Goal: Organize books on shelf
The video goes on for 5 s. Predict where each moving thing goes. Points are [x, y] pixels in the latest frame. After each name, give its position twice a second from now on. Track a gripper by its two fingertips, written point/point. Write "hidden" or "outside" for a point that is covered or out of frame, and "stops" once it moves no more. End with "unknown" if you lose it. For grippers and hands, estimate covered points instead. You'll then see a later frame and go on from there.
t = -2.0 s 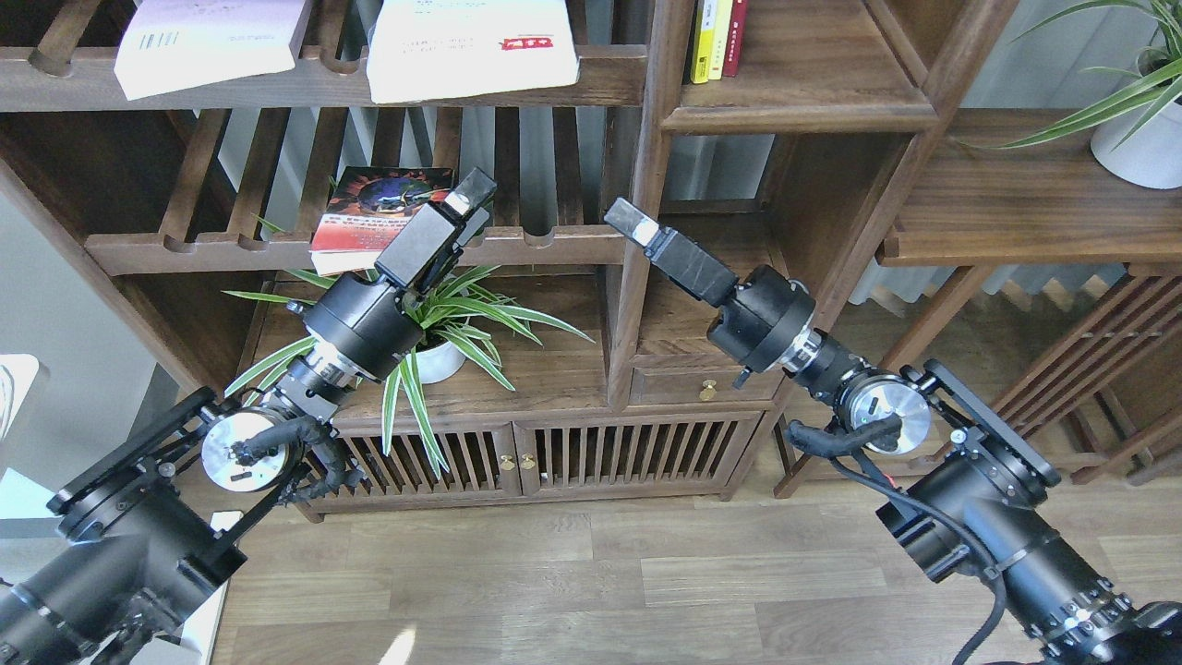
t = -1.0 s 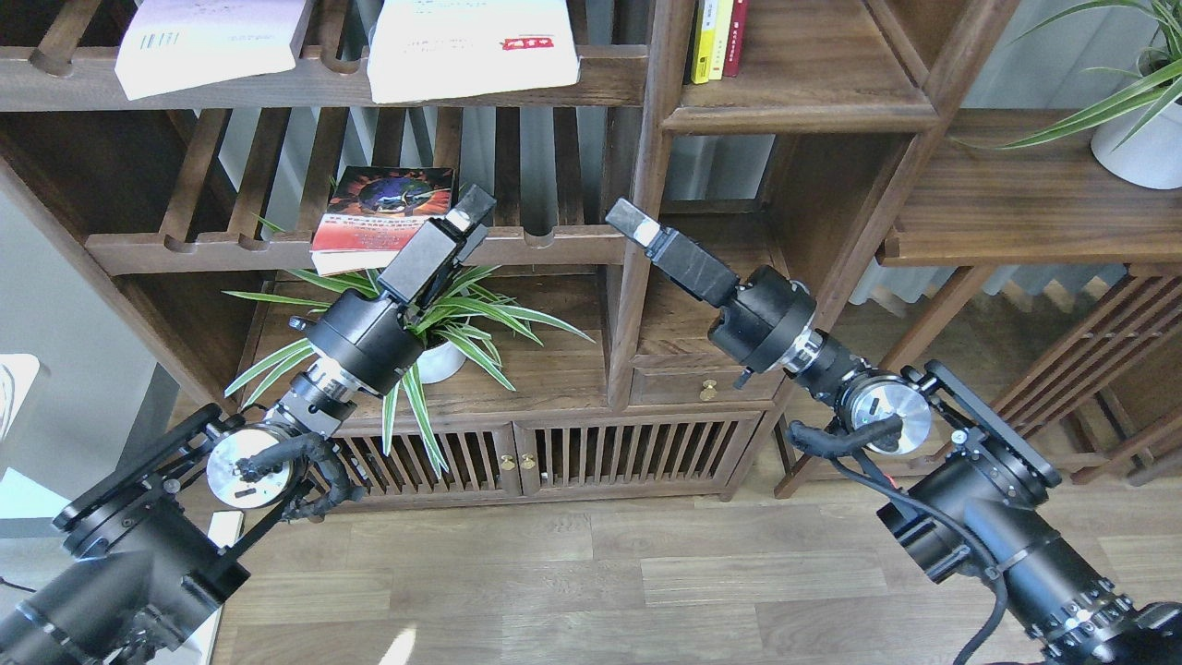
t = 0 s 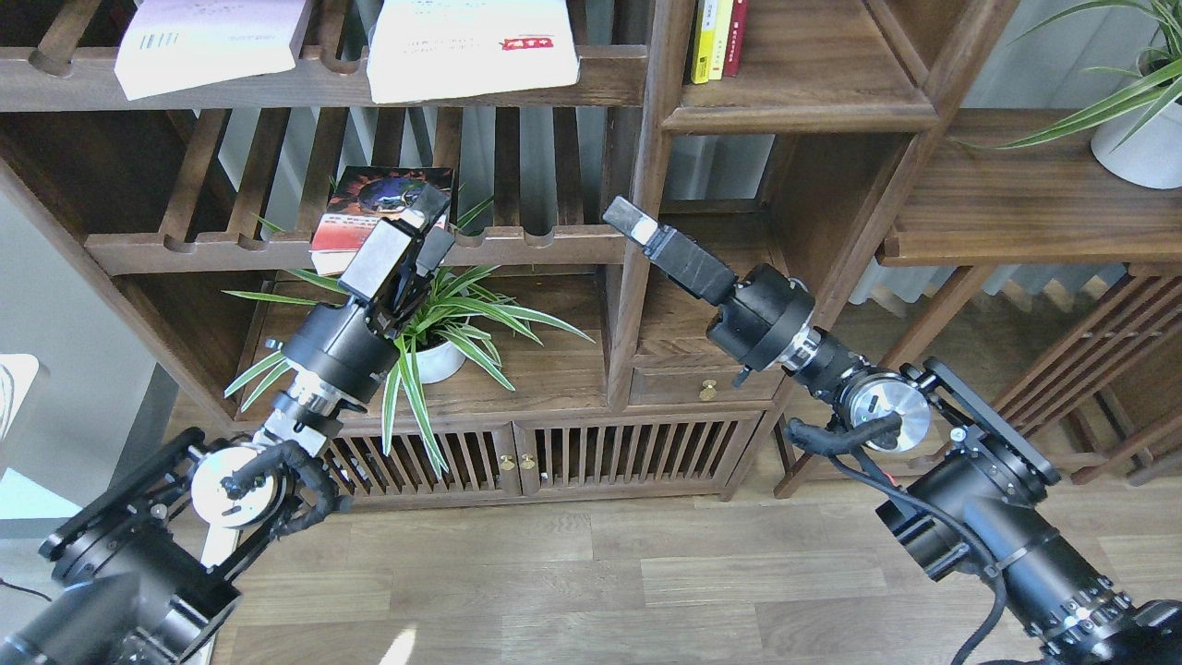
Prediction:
robot's left gripper: [424, 181]/[506, 240] [362, 222]/[448, 266] [320, 255]/[403, 275] [310, 264]/[390, 275] [303, 252]/[381, 263] [329, 251]/[404, 263] [322, 243]/[397, 255] [330, 233]/[405, 248] [348, 239]/[407, 253] [369, 234]/[373, 235] [377, 236]/[378, 236]
robot's right gripper: [652, 168]/[590, 249] [660, 172]/[600, 253] [670, 175]/[610, 254] [669, 181]/[610, 259] [666, 185]/[608, 264] [666, 187]/[608, 265] [667, 187]/[609, 265] [666, 188]/[608, 266] [666, 193]/[609, 270] [669, 195]/[611, 272] [662, 204]/[605, 281]

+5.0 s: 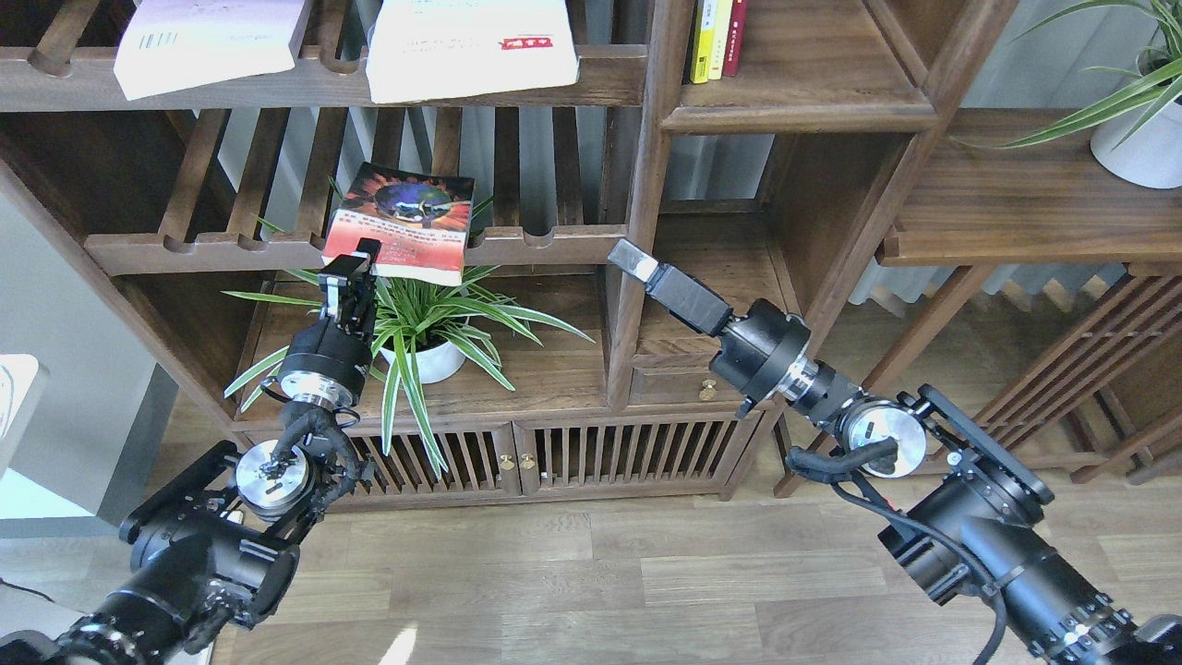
red book with globe cover: [399, 224] [421, 242] [454, 211] [513, 211] [530, 227] [531, 242] [540, 245] [548, 248] [545, 241] [542, 235] [547, 232]
robot's left gripper: [385, 243]/[385, 243] [411, 284]/[411, 284] [443, 244]/[443, 244] [494, 255]/[494, 255] [506, 282]/[506, 282] [489, 281]/[489, 281] [505, 276]/[505, 276] [520, 295]/[520, 295] [515, 296]/[515, 296] [489, 288]/[531, 311] [450, 288]/[531, 333]
robot's right gripper: [658, 210]/[602, 286] [618, 253]/[567, 330] [595, 272]/[546, 350] [593, 276]/[544, 353] [609, 276]/[558, 348] [613, 263]/[560, 334] [612, 243]/[558, 312] [609, 201]/[556, 266] [580, 218]/[562, 237] [567, 231]/[562, 236] [572, 227]/[568, 231]

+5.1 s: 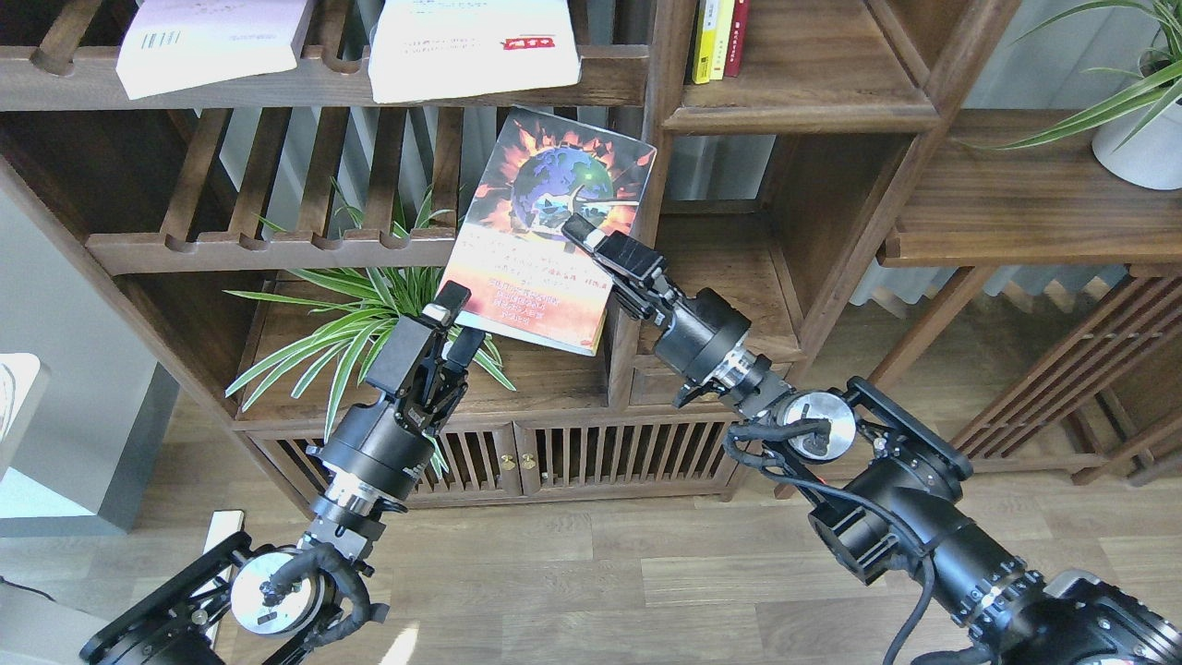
red book with globe cover: [549, 231] [617, 240] [749, 187] [827, 99] [829, 24] [830, 3] [845, 0] [853, 0] [850, 0] hidden hidden
robot's left gripper: [444, 286]/[526, 330] [433, 288]/[515, 332] [401, 340]/[477, 379] [387, 361]/[460, 398] [387, 366]/[461, 402] [387, 365]/[460, 402] [387, 370]/[460, 406] [389, 373]/[462, 408] [390, 375]/[462, 411] [387, 383]/[460, 418] [380, 390]/[453, 424]
robot's right gripper: [573, 227]/[569, 231] [644, 235]/[640, 240] [773, 181]/[768, 186] [844, 95]/[838, 99] outside outside outside outside outside outside outside

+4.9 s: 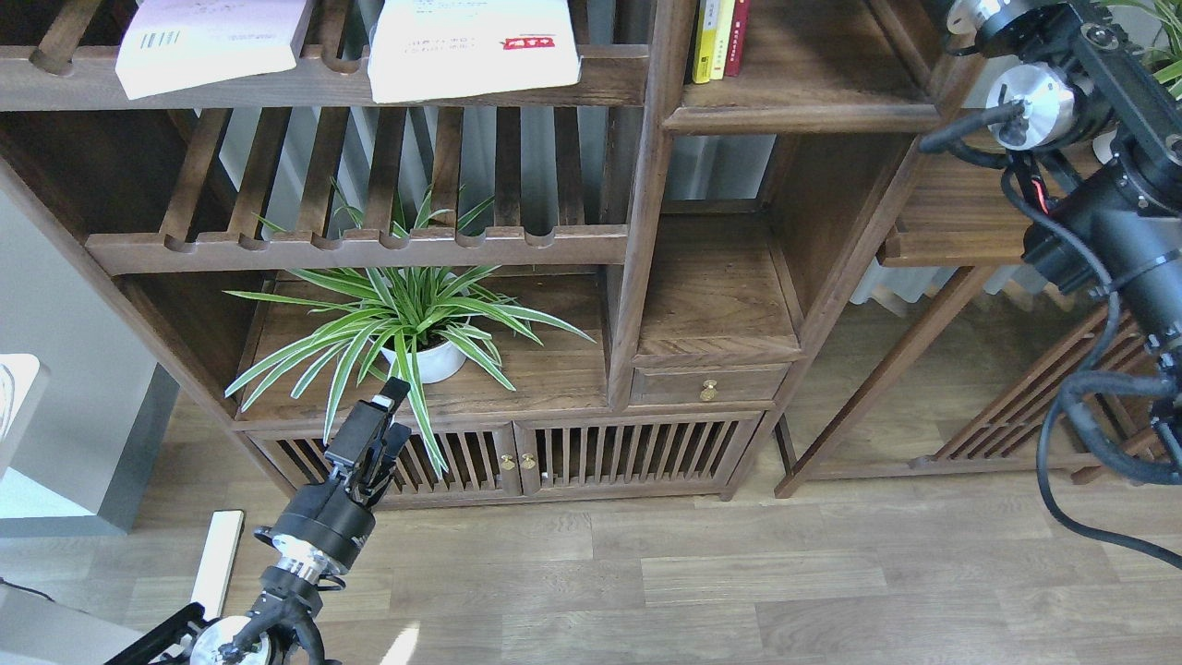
red book with globe cover: hidden [875, 0] [852, 0] [839, 11] [813, 18] [790, 32] [780, 37] [773, 37] [780, 31] [793, 25] [803, 26]
robot's left gripper: [380, 389]/[453, 423] [381, 389]/[454, 424] [380, 393]/[453, 427] [374, 391]/[447, 424] [372, 390]/[446, 423] [371, 390]/[445, 422] [372, 387]/[445, 420] [372, 386]/[446, 419] [370, 392]/[444, 425] [367, 365]/[442, 398] [347, 265]/[429, 296]
robot's right gripper: outside outside outside outside outside outside outside outside outside outside outside/[700, 30]

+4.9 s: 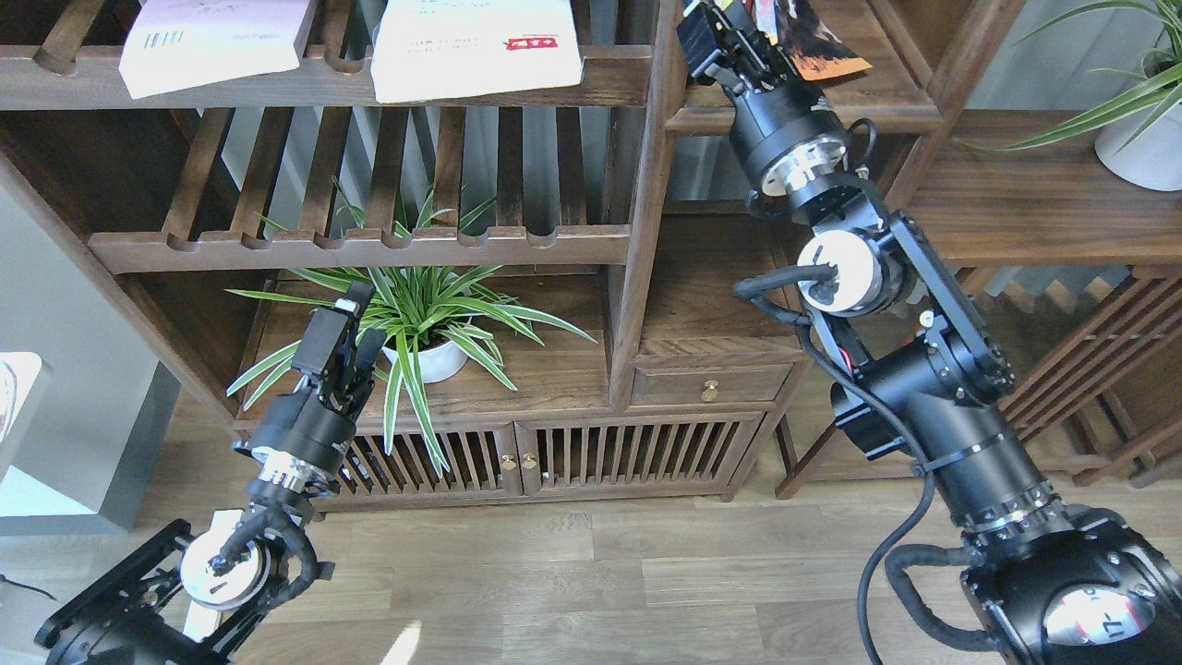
robot's left gripper: [346, 280]/[427, 310] [355, 208]/[440, 240] [394, 98]/[488, 131] [422, 47]/[519, 83] [433, 73]/[525, 109] [430, 59]/[521, 92] [435, 53]/[512, 81] [450, 48]/[490, 61] [449, 59]/[492, 74] [439, 63]/[481, 77] [441, 56]/[469, 64]
robot's right gripper: outside/[702, 28] outside/[718, 47] [726, 77]/[666, 128] [710, 101]/[653, 146] [707, 58]/[647, 107] stops

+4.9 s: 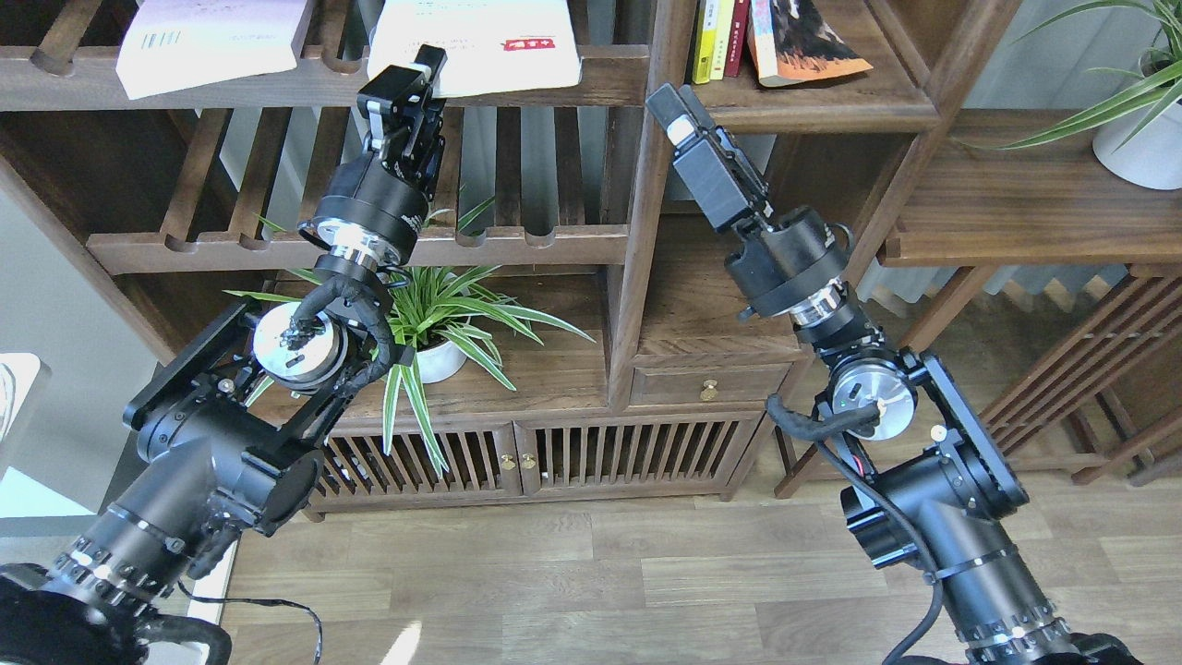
white book with red label: [475, 31] [453, 26] [451, 24] [458, 44] [457, 49] [453, 25] [477, 24] [487, 32] [489, 42] [502, 52] [503, 69]
robot's left gripper: [443, 57]/[471, 66] [434, 56]/[436, 56] [430, 55]/[431, 55] [442, 95]/[442, 95] [434, 103]/[434, 103] [426, 62]/[426, 62] [450, 55]/[450, 55] [461, 78]/[461, 78] [462, 91]/[462, 91] [477, 98]/[477, 98] [499, 158]/[499, 158]
robot's right gripper: [707, 60]/[648, 109] [707, 61]/[648, 109] [727, 61]/[664, 104] [665, 80]/[608, 126] [649, 107]/[595, 153] [655, 107]/[600, 153] [678, 82]/[619, 127] [685, 30]/[623, 75] [663, 10]/[602, 59] [639, 21]/[581, 71] [621, 7]/[570, 54]

